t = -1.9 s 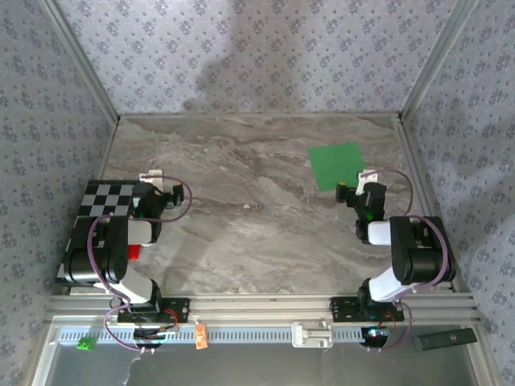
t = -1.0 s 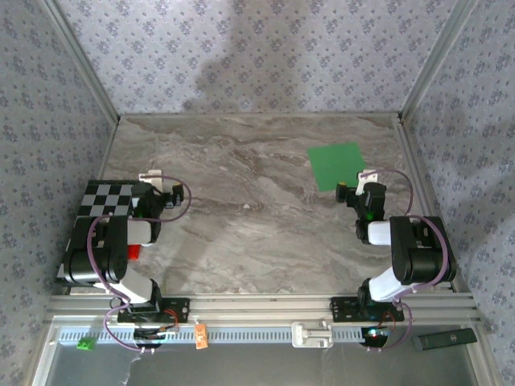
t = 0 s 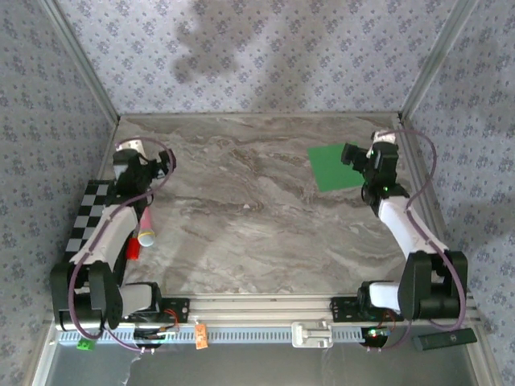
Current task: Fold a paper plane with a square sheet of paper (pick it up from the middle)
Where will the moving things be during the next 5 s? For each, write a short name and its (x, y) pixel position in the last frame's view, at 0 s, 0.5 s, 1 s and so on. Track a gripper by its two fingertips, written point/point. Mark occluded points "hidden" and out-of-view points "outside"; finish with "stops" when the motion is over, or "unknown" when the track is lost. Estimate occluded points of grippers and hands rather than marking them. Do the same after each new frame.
green paper sheet: (337, 166) (337, 167) (336, 167) (327, 173) (306, 186) (285, 200) (273, 208) (273, 208) (273, 208) (271, 208) (261, 207)
robot's left gripper: (139, 161)/(166, 153) (157, 175)/(180, 162) (169, 176)/(190, 163) (172, 175)/(194, 163) (181, 179)/(203, 168) (177, 178)/(200, 165) (202, 177)/(225, 166) (226, 194)/(251, 185) (251, 204)/(273, 197) (256, 214)/(277, 207) (242, 212)/(263, 205)
robot's right gripper: (352, 147)/(381, 154) (336, 147)/(358, 159) (331, 150)/(352, 163) (319, 160)/(340, 173) (280, 185)/(298, 203) (266, 181)/(286, 199) (291, 168)/(316, 183) (315, 173)/(339, 188) (323, 174)/(346, 190) (327, 177)/(350, 193) (325, 173)/(349, 188)

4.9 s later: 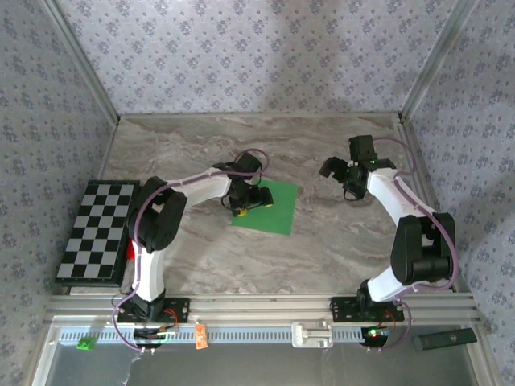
green paper sheet: (266, 206) (241, 213) (241, 213) (241, 213) (241, 213) (241, 213) (241, 213) (238, 210) (247, 190) (245, 201) (245, 203)
robot's left gripper: (246, 213)/(267, 205) (223, 217)/(247, 213) (238, 198)/(265, 197) (230, 208)/(255, 209) (231, 209)/(255, 211) (231, 210)/(254, 213) (232, 210)/(253, 213) (231, 212)/(242, 211) (245, 187)/(252, 183) (237, 203)/(245, 199) (232, 209)/(239, 205)
robot's right gripper: (326, 173)/(349, 188) (321, 177)/(344, 192) (325, 177)/(349, 190) (327, 177)/(350, 191) (323, 180)/(347, 193) (322, 181)/(346, 194) (321, 183)/(345, 196) (320, 182)/(343, 195) (299, 171)/(318, 185) (278, 178)/(297, 189) (266, 192)/(276, 197)

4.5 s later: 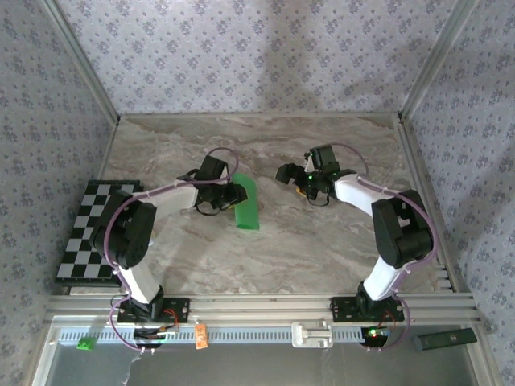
robot's left gripper: (237, 203)/(245, 199) (232, 208)/(239, 205) (235, 206)/(241, 205) (231, 208)/(239, 205) (225, 208)/(239, 203) (225, 210)/(235, 205) stops
robot's right gripper: (278, 177)/(297, 189) (266, 192)/(277, 196) (255, 195)/(259, 196) (253, 199)/(255, 200) (251, 198)/(254, 199) (254, 190)/(260, 193) (261, 190)/(267, 193) (260, 189)/(267, 192) (254, 192)/(259, 195) (250, 195)/(253, 196) (250, 199)/(253, 200)

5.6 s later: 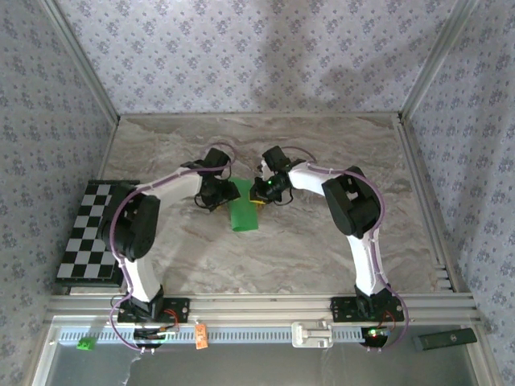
robot's left gripper: (221, 205)/(235, 199) (242, 191)/(245, 189) (243, 202)/(245, 201) (242, 207)/(244, 206) (240, 209)/(242, 207) (233, 215)/(235, 214) (233, 207)/(235, 205) (235, 206)/(237, 205) (226, 203)/(228, 202) (237, 198)/(238, 196) (216, 195)/(218, 194)

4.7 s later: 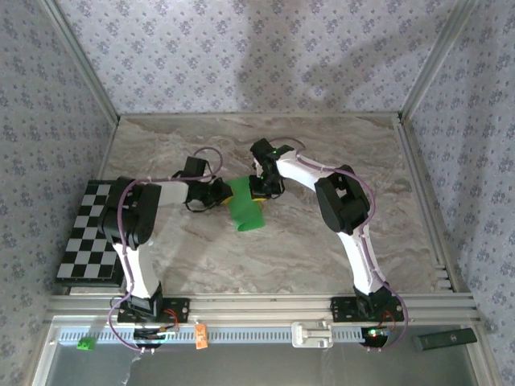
green paper sheet: (245, 203) (246, 204) (247, 204) (247, 204) (246, 204) (247, 205) (250, 204) (256, 201) stops
robot's left gripper: (230, 197)/(232, 196) (228, 194)/(230, 193) (237, 190)/(238, 189) (226, 187)/(227, 186) (238, 188)/(239, 187) (226, 184)/(227, 183) (228, 181)/(230, 180) (239, 194)/(240, 192) (250, 204)/(251, 203) (251, 212)/(252, 211) (253, 205)/(255, 204)
robot's right gripper: (257, 200)/(258, 200) (259, 200)/(260, 200) (259, 200)/(260, 200) (259, 200)/(260, 200) (259, 200)/(260, 200) (259, 200)/(260, 200) (260, 199)/(261, 198) (265, 193)/(266, 193) stops

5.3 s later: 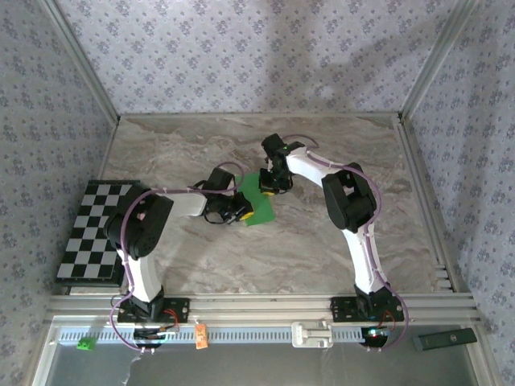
robot's left gripper: (251, 214)/(253, 213) (250, 215)/(252, 214) (245, 228)/(247, 227) (238, 202)/(240, 201) (245, 200)/(246, 199) (244, 203)/(245, 202) (243, 195)/(246, 194) (241, 193)/(243, 191) stops
robot's right gripper: (266, 193)/(267, 193) (266, 193)/(267, 193) (267, 193)/(267, 193) (266, 193)/(267, 193) (265, 188)/(269, 189) (263, 194)/(267, 195) (259, 197)/(264, 198) (265, 203)/(273, 206) (265, 214)/(274, 217) (264, 219)/(272, 220) (263, 219)/(270, 221)

